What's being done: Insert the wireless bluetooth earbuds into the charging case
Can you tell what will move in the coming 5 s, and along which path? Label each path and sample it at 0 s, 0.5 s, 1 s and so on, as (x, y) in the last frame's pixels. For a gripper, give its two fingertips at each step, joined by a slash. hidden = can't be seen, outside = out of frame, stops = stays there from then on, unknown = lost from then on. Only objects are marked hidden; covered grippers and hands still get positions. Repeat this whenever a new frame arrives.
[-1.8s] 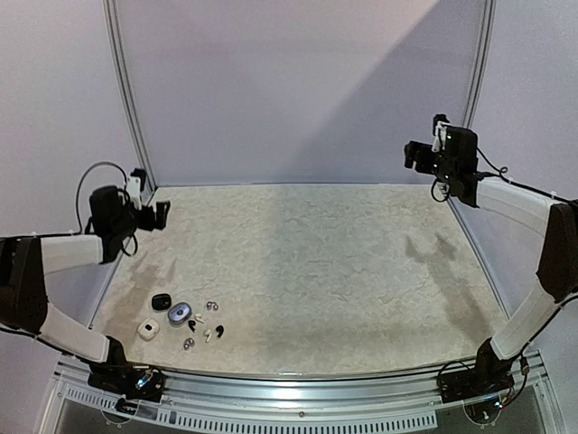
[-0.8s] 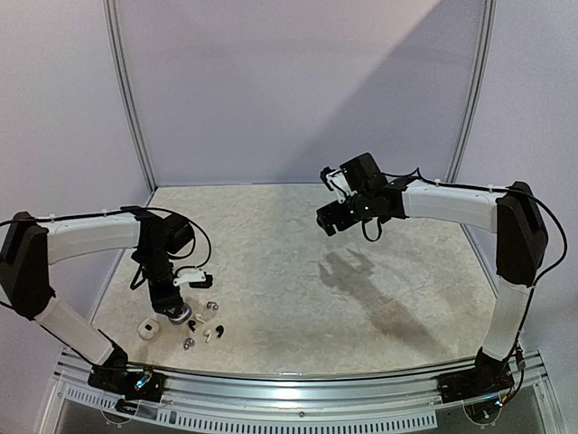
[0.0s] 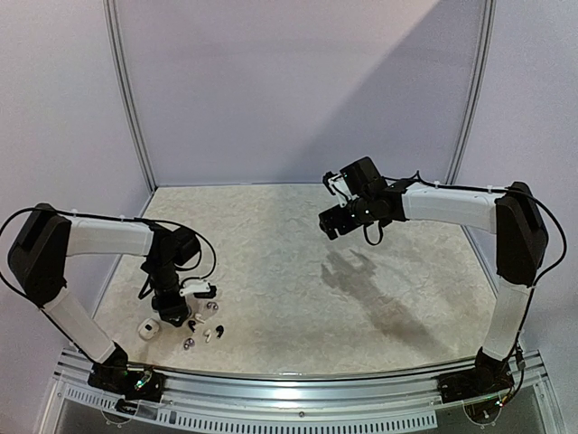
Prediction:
purple charging case: (180, 314) hidden hidden hidden hidden hidden (287, 193) (275, 148) (269, 141) (261, 153) (258, 163)
robot's left gripper: (174, 309)/(179, 325) (174, 307)/(179, 322) (215, 212)/(218, 233) (266, 188)/(268, 210) (270, 187)/(273, 209) (268, 190)/(271, 210) (246, 177)/(260, 209) (259, 163)/(259, 171) (264, 155)/(259, 166) (256, 170)/(253, 183) (256, 171)/(254, 182)
robot's right gripper: (322, 226)/(350, 212) (322, 224)/(351, 210) (311, 170)/(332, 171) (275, 181)/(292, 188) (270, 189)/(283, 194) (271, 196)/(278, 198) (286, 191)/(293, 193) (284, 140)/(286, 137) (272, 140)/(275, 137) (267, 159)/(270, 153) (264, 164)/(267, 157)

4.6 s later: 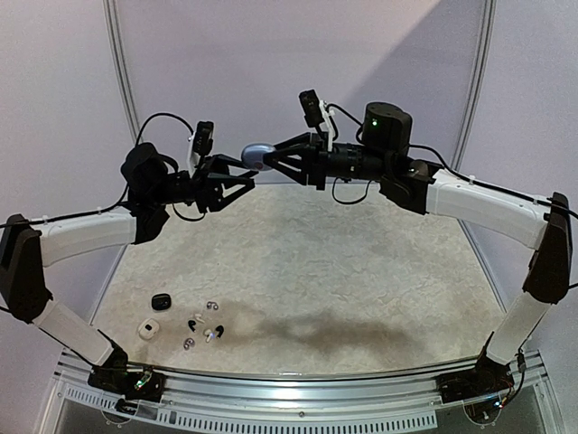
purple charging case: (258, 156) (258, 165) (258, 170) (258, 172) (258, 181) (260, 188) (261, 194) (263, 194) (285, 198) (295, 203) (302, 208)
robot's left gripper: (256, 169)/(253, 182) (257, 173)/(255, 183) (257, 178)/(256, 184) (257, 178)/(257, 186) (255, 186)/(256, 196) (257, 195)/(258, 206) (258, 202)/(257, 212) (257, 193)/(257, 225) (225, 252)/(229, 275) (201, 287)/(209, 303) (204, 295)/(210, 307)
robot's right gripper: (265, 159)/(268, 153) (263, 168)/(267, 161) (263, 172)/(266, 165) (264, 178)/(271, 167) (262, 182)/(270, 172) (261, 183)/(267, 177) (263, 190)/(265, 186) (264, 188)/(267, 184) (289, 192)/(293, 188) (307, 208)/(312, 205) (310, 207)/(315, 204)

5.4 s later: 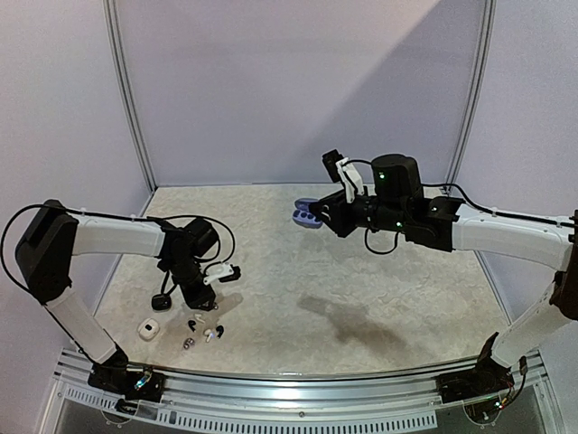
purple charging case: (308, 212) (309, 213) (346, 218) (370, 215) (355, 196) (320, 168) (285, 177) (260, 214) (263, 214) stops
purple clip earbud: (212, 306) (215, 303) (262, 304) (301, 313) (313, 317) stops
robot's left gripper: (206, 299)/(210, 309) (209, 303)/(210, 306) (251, 299)/(253, 301) (301, 308)/(302, 311) (296, 304)/(301, 324) (247, 222)/(252, 246) (251, 203)/(252, 232) (260, 211)/(260, 231) (260, 218)/(260, 232) stops
robot's right gripper: (311, 208)/(316, 205) (312, 208)/(317, 205) (338, 216)/(344, 214) (380, 207)/(386, 205) (377, 200)/(382, 198) (343, 171)/(346, 168) (286, 170)/(288, 166) (263, 209)/(266, 204) (265, 209)/(268, 204) (265, 206)/(268, 201) (265, 203)/(268, 199)

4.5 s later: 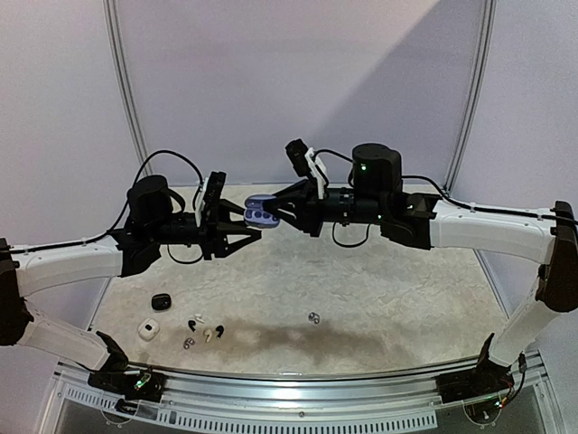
purple charging case: (262, 211) (262, 210) (262, 209) (262, 210) (262, 208) (258, 207) (256, 208) (256, 216) (256, 220) stops
robot's left gripper: (260, 219)/(260, 234) (260, 216)/(260, 234) (260, 218)/(260, 226) (260, 219)/(260, 227) (259, 216)/(260, 224) (254, 216)/(256, 222) (252, 216)/(254, 223) (252, 222)/(254, 230) (253, 229)/(254, 237) stops
robot's right gripper: (265, 206)/(268, 201) (265, 203)/(268, 199) (264, 204)/(267, 199) (262, 209)/(272, 196) (268, 186)/(282, 171) (306, 233)/(319, 231) (313, 302)/(322, 298) (316, 311)/(323, 307) (316, 311)/(323, 307) (314, 313)/(322, 309) (309, 318)/(316, 313)

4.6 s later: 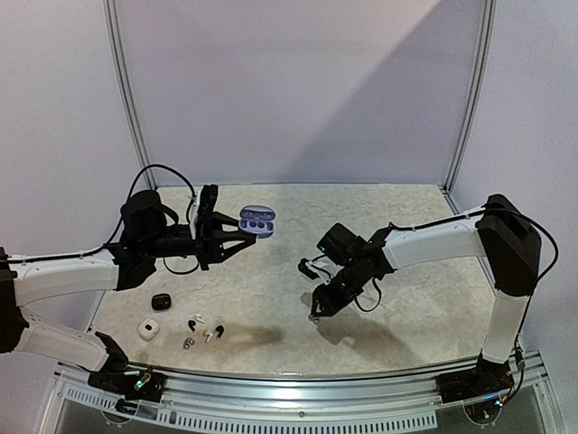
purple clip earbud: (313, 318) (309, 319) (305, 321) (304, 321) (304, 321) (304, 321) (304, 321) (304, 321) (304, 323) (306, 331) (307, 340)
robot's right gripper: (313, 314)/(321, 309) (308, 319)/(315, 314) (308, 323)/(312, 320) (306, 325)/(311, 322) (300, 316)/(307, 304) (303, 327)/(304, 309) (303, 320)/(304, 309) (301, 312)/(302, 303) (304, 318)/(304, 311) (304, 327)/(304, 319) (306, 337)/(306, 329)

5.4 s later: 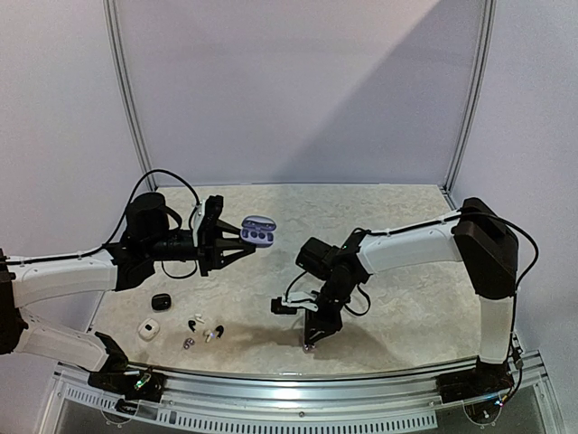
purple clip earbud: (309, 347) (312, 353) (316, 357) (317, 358) (317, 359) (317, 359) (317, 360) (316, 360) (318, 361) hidden hidden
robot's right gripper: (307, 343)/(307, 337) (310, 350)/(309, 346) (313, 353)/(313, 352) (315, 351)/(315, 351) (315, 351)/(316, 340) (318, 363)/(319, 351) (315, 358)/(316, 347) (318, 365)/(319, 356) (316, 367)/(317, 358) (317, 366)/(317, 360) (309, 333)/(311, 330)

